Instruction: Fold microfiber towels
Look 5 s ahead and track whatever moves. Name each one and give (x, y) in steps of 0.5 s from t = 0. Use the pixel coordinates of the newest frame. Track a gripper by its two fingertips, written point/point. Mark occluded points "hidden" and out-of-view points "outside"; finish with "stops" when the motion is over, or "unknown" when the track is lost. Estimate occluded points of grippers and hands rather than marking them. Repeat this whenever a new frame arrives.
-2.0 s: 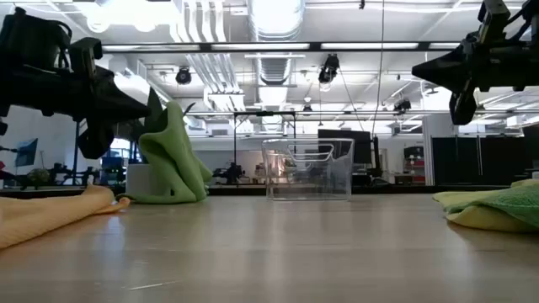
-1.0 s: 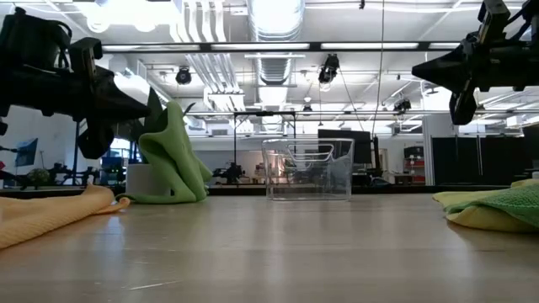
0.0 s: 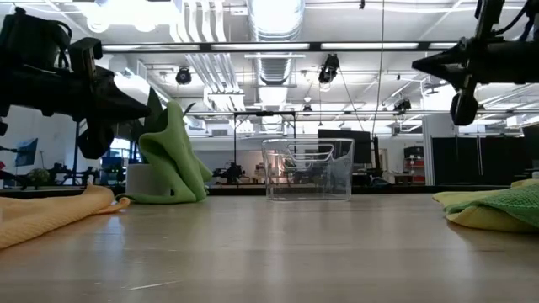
robot's left gripper: (150, 130)/(150, 130) (154, 119)/(154, 119) outside outside outside (150, 10)/(150, 10) (144, 38)/(144, 38) (207, 35)/(207, 35) (193, 82)/(193, 82) (199, 81)/(197, 76) (199, 106)/(201, 101)
robot's right gripper: (411, 66)/(411, 66) (416, 52)/(416, 52) (429, 26)/(429, 26) outside outside outside outside outside outside outside outside

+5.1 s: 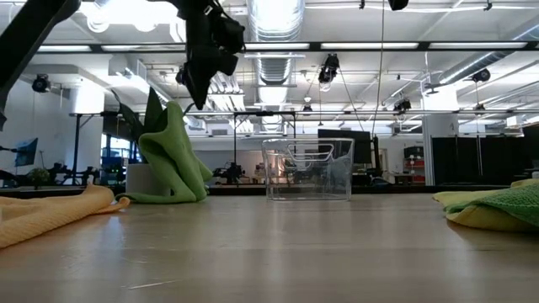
light green microfiber towel: (172, 160) (172, 160) (172, 156) (173, 151) (185, 140) (224, 103) (211, 82) (278, 115) (217, 185) (188, 220) (190, 221)
robot's left gripper: (196, 108)/(199, 104) (178, 117)/(181, 114) (167, 121)/(169, 115) (165, 117)/(166, 117) (196, 71)/(196, 71) outside outside outside (242, 2)/outside (221, 20)/(216, 6) outside

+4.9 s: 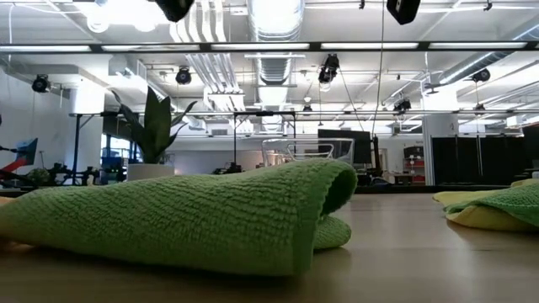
robot's left gripper: outside (166, 8)/outside (150, 31)/(148, 21) outside outside outside outside outside outside outside (140, 29)/(124, 6)
robot's right gripper: outside outside outside outside (410, 0)/(410, 0) (410, 0)/(410, 0) outside/(410, 0) outside/(410, 0) outside/(410, 0) outside outside

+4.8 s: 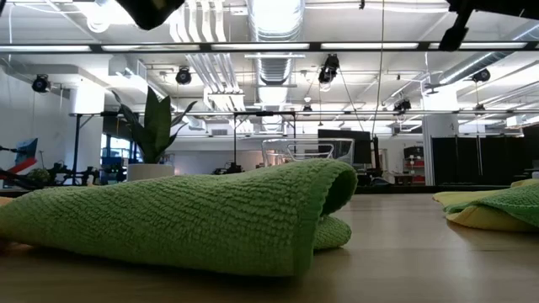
light green microfiber towel: (190, 221) (190, 221) (190, 221) (187, 221) (187, 217) (197, 199) (215, 174) (232, 149) (240, 133) (227, 175) (221, 205)
robot's left gripper: outside (196, 94)/(188, 83) (207, 147)/(202, 141) (212, 193)/(206, 190) (180, 203)/(180, 203) (218, 92)/(218, 92) (265, 9)/(265, 9) outside (241, 52)/(241, 52) outside (95, 81)/(82, 51)
robot's right gripper: outside outside outside outside outside outside outside outside outside outside/(349, 3) (258, 9)/(253, 39)

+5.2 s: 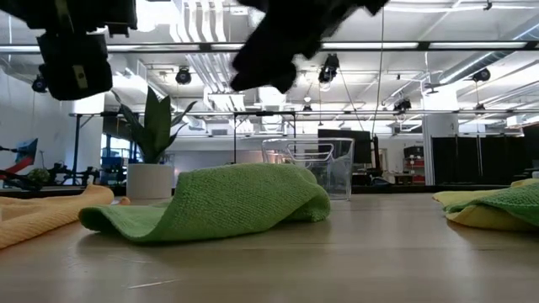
light green microfiber towel: (221, 205) (223, 204) (225, 204) (233, 199) (264, 176) (306, 165) (366, 175) (345, 214) stops
robot's left gripper: (102, 52)/(94, 13) (68, 53)/(55, 13) (55, 90)/(42, 54) (54, 105)/(42, 71) (87, 86)/(77, 52) (117, 82)/(112, 52) (144, 126)/(146, 99) (217, 157)/(220, 126) (239, 179)/(239, 178) (226, 207)/(225, 207) (236, 185)/(234, 182)
robot's right gripper: (227, 70)/(226, 86) (203, 150)/(203, 155) (222, 191)/(222, 191) (233, 174)/(233, 174) (280, 75)/(280, 75) (472, 68)/(472, 68) outside outside/(435, 32) (464, 55)/(443, 92) (485, 92)/(463, 115) (439, 73)/(429, 88)

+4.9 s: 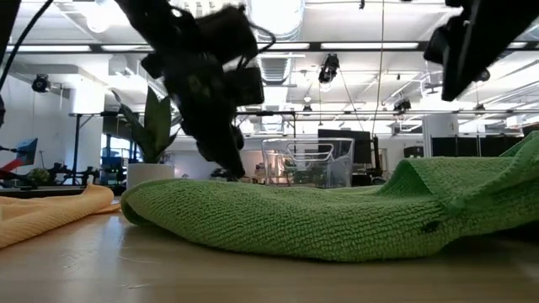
light green microfiber towel: (345, 214) (337, 210) (264, 201) stops
orange microfiber towel: (44, 214) (44, 214) (44, 214) (44, 214) (44, 214) (42, 212) (197, 149) (408, 72) (417, 112) (419, 172) (419, 172)
robot's left gripper: (237, 176)/(236, 173) (223, 227)/(222, 228) (235, 175)/(236, 177) (120, 146)/(117, 144) (43, 144)/(21, 127) (46, 217)/(14, 227) (141, 114)/(140, 114) outside outside outside outside
robot's right gripper: (459, 82)/(444, 99) (422, 34)/(421, 53) (399, 24)/(402, 51) (338, 26)/(345, 57) (323, 26)/(330, 54) (373, 32)/(375, 54) outside/(420, 7) outside outside outside outside

